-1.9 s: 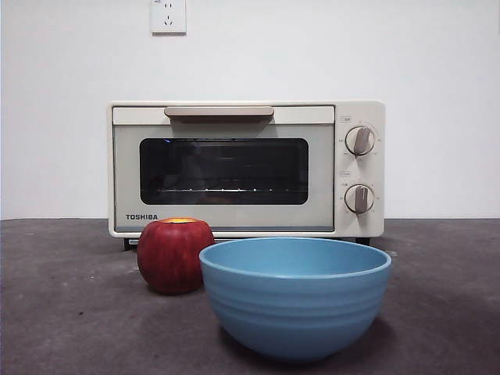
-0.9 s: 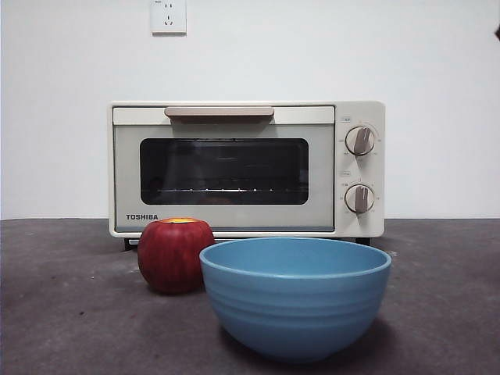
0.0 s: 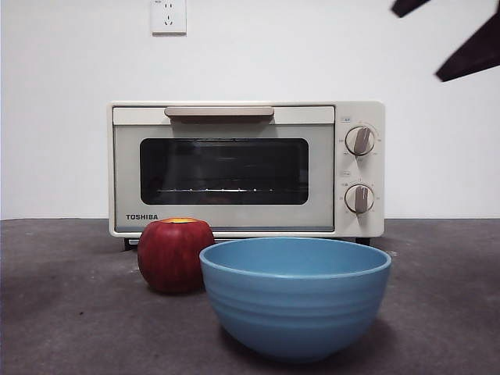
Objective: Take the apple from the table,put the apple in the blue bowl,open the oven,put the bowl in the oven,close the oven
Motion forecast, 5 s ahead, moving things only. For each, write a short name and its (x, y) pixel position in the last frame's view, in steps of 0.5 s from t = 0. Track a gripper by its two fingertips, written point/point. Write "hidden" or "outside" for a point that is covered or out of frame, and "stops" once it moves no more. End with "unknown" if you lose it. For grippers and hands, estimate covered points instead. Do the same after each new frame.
red apple: (177, 256) (177, 256) (177, 256) (177, 256) (177, 256) (217, 138) (294, 219) (291, 268) (284, 280) stops
left gripper: outside outside outside outside outside outside outside outside outside (120, 54)/(124, 48) (164, 74)/(167, 69)
right gripper: (395, 12)/(440, 77) (229, 69)/(290, 116) (154, 189)/(222, 201) (136, 245)/(211, 239) (140, 270)/(209, 255) (174, 144)/(251, 152) (248, 236)/(334, 219) (239, 277)/(328, 261) (253, 229)/(326, 232) (407, 182)/(460, 191) (457, 173)/(498, 182)

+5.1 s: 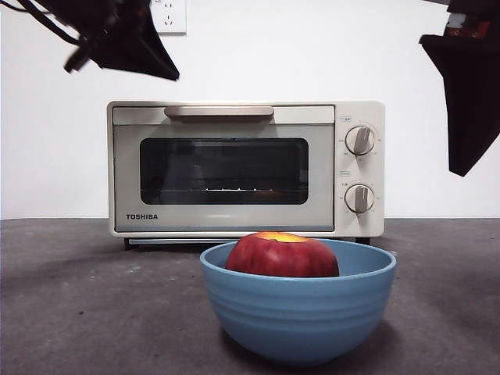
red apple: (283, 283) (283, 283) (283, 283) (283, 283) (283, 283) (283, 283) (285, 282) (281, 249) (244, 143) (243, 144) (258, 153)
blue bowl: (298, 301) (298, 301) (298, 301) (298, 301) (298, 301) (298, 301) (301, 301) (297, 268) (253, 156) (247, 154) (255, 162)
oven door with glass window: (223, 169) (223, 169) (223, 169) (220, 175) (215, 209) (212, 245) stops
left gripper: (175, 80)/(178, 75) (191, 105)/(194, 101) (199, 108)/(203, 104) (215, 128)/(220, 123) (205, 152)/(212, 147) (148, 128)/(155, 123) (59, 102)/(65, 97) (28, 126)/(35, 120) (29, 126)/(36, 119) (31, 125)/(38, 118) (36, 124)/(44, 117)
right gripper: (459, 173)/(498, 183) (456, 172)/(498, 181) (455, 172)/(498, 181) (454, 172)/(498, 181) (442, 172)/(498, 181) (400, 201)/(470, 211) (350, 260)/(407, 266) (356, 254)/(371, 249) (307, 144)/(318, 148) (292, 150)/(297, 157) (294, 161)/(295, 171)

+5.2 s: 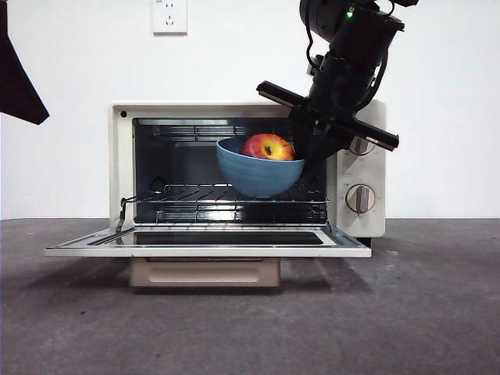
red apple: (266, 158) (259, 160) (254, 166) (254, 166) (254, 166) (255, 165) (253, 163) stops
blue bowl: (261, 166) (255, 173) (253, 173) (253, 173) (253, 173) (255, 170) (253, 166) stops
oven door with glass window: (212, 245) (212, 245) (212, 245) (212, 245) (212, 245) (215, 237) (221, 170) stops
left gripper: (39, 123)/(48, 116) (39, 123)/(48, 116) (39, 125)/(48, 118) (45, 163)/(51, 158) (73, 254)/(78, 248) (88, 262)/(92, 257) (128, 172)/(130, 167) (125, 163)/(127, 158) (112, 143)/(116, 138) (90, 82)/(94, 76) (75, 68)/(80, 61)
right gripper: (298, 166)/(298, 177) (291, 157)/(301, 175) (287, 141)/(304, 149) (320, 34)/(341, 42) outside outside outside outside (382, 37)/(403, 49) (346, 23)/(358, 30) (348, 23)/(354, 28)

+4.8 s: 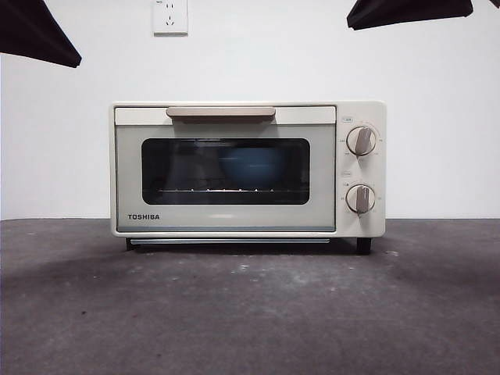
left gripper: (76, 66)/(80, 59) (73, 70)/(78, 63) (70, 68)/(75, 61) (1, 31)/(5, 25) outside outside outside outside outside outside outside
right gripper: (348, 23)/(354, 28) (348, 23)/(354, 28) (348, 23)/(354, 28) (348, 23)/(354, 28) (348, 23)/(354, 28) (348, 23)/(354, 28) (348, 23)/(354, 27) (348, 21)/(353, 26) (386, 5)/(392, 9) outside outside

